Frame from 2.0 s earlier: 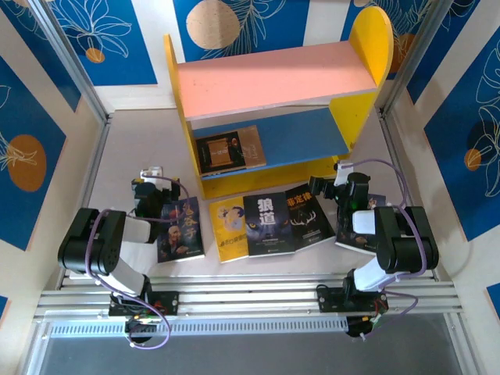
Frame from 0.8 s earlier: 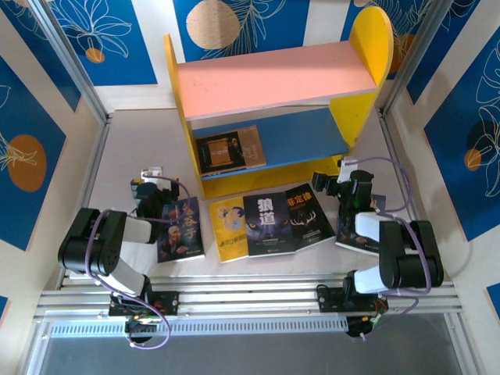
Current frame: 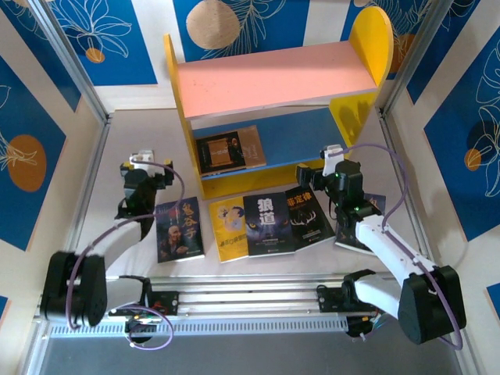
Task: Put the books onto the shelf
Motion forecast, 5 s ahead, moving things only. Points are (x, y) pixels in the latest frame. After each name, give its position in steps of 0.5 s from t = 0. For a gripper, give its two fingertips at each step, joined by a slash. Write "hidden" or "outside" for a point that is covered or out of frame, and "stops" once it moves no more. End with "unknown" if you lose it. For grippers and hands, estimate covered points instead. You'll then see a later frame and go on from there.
black book with white title: (269, 224) (269, 224) (269, 224) (269, 224) (269, 224) (268, 224) (265, 223) (267, 221) (267, 217) (269, 202) (271, 158)
robot's left gripper: (135, 163)/(165, 161) (129, 151)/(159, 144) (163, 190)/(190, 182) (207, 216)/(234, 213) (238, 221)/(263, 219) (244, 225)/(269, 222) (246, 224)/(270, 221) (252, 221)/(267, 220) (259, 218)/(265, 218) (264, 211)/(267, 211) (268, 156)/(271, 155)
robot's right gripper: (302, 165)/(330, 160) (297, 173)/(324, 174) (284, 205)/(301, 206) (280, 213)/(294, 214) (280, 220)/(292, 221) (282, 223)/(290, 224) (283, 223)/(284, 223) (282, 223)/(283, 223) (280, 223)/(284, 223) (290, 205)/(301, 207) (299, 173)/(311, 182)

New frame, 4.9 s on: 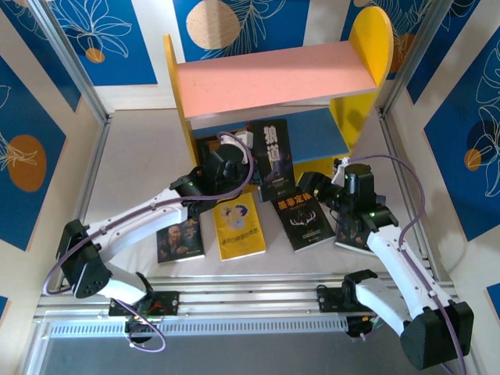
black book with white title: (271, 160) (269, 150) (270, 145) (269, 145) (268, 146) (272, 145) (272, 140) (259, 134) (248, 135) (238, 137) (234, 140)
robot's left gripper: (266, 163)/(270, 162) (263, 149)/(267, 148) (266, 149)/(269, 147) (269, 150)/(271, 148) (266, 149)/(268, 148) (262, 152)/(268, 148) (231, 148)/(251, 144) (199, 158)/(224, 162) (180, 171)/(207, 174) stops
robot's right gripper: (300, 179)/(313, 186) (292, 168)/(302, 178) (286, 161)/(294, 173) (287, 156)/(291, 165) (290, 157)/(291, 161) (290, 157)/(291, 159) (303, 145)/(305, 147) (286, 129)/(287, 130) (271, 129)/(272, 129) (261, 127)/(262, 127) (256, 131)/(257, 131)

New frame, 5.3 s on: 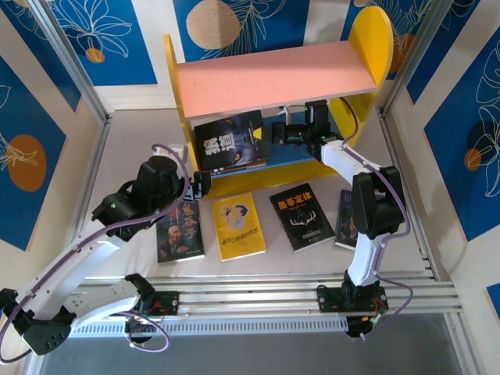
robot's right gripper: (254, 133)/(255, 133) (252, 135)/(253, 135) (251, 135)/(252, 135) (250, 135)/(251, 135) (250, 134)/(251, 134) (250, 137)/(251, 137) (248, 139)/(250, 140) (245, 141)/(253, 141) (257, 135)/(268, 135) (257, 143)/(266, 143) (258, 148)/(267, 148)

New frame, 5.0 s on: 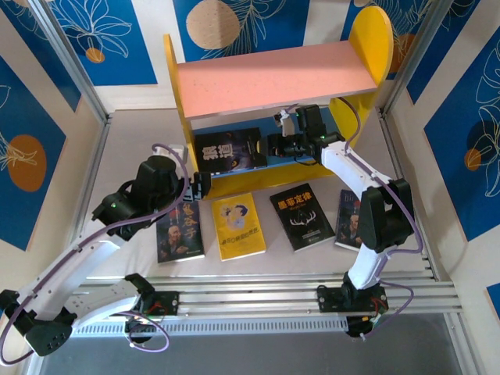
robot's left gripper: (178, 172)/(205, 175) (183, 183)/(209, 186) (186, 185)/(212, 187) (188, 182)/(213, 184) (188, 182)/(213, 184) (187, 182)/(213, 184) (187, 182)/(213, 184) (187, 182)/(213, 184) (187, 182)/(213, 184) (187, 182)/(213, 184) (181, 183)/(207, 185)

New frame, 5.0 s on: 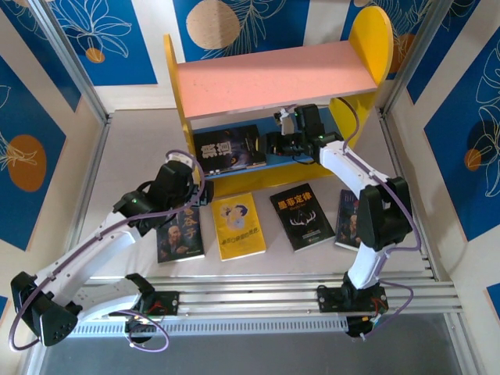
robot's left gripper: (181, 182)/(207, 185) (178, 196)/(204, 196) (206, 222)/(228, 221) (214, 227)/(235, 225) (216, 232)/(237, 230) (214, 236)/(235, 233) (215, 236)/(236, 233) (214, 237)/(235, 234) (214, 232)/(235, 229) (214, 234)/(231, 232) (215, 232)/(230, 230)
robot's right gripper: (257, 145)/(267, 146) (269, 176)/(281, 175) (256, 219)/(268, 218) (251, 228)/(263, 226) (250, 231)/(262, 229) (251, 232)/(262, 230) (253, 232)/(262, 231) (253, 232)/(256, 232) stops

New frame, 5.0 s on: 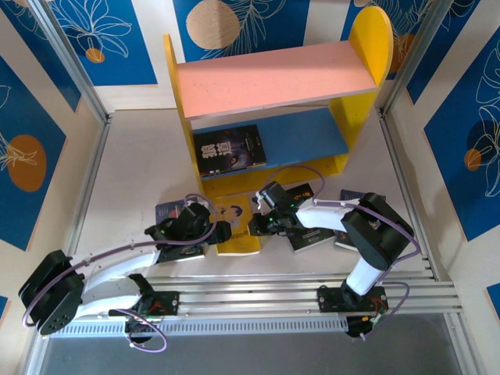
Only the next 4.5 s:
yellow book: (233, 225) (235, 223) (233, 222) (233, 221) (236, 214) (241, 197) (243, 165) (234, 147) (233, 142) (239, 143)
robot's left gripper: (214, 233)/(230, 230) (221, 229)/(235, 226) (220, 228)/(233, 226) (219, 226)/(228, 225) (223, 225)/(226, 225) (225, 203)/(228, 204) (232, 178)/(235, 178) (224, 159)/(227, 159) (225, 152)/(228, 150) (233, 153)/(235, 152)
robot's right gripper: (250, 233)/(253, 232) (248, 233)/(251, 233) (245, 234)/(250, 234) (244, 235)/(252, 234) (257, 230)/(267, 229) (278, 199)/(289, 200) (283, 170)/(291, 174) (277, 163)/(286, 171) (264, 163)/(273, 171) (256, 163)/(264, 173)

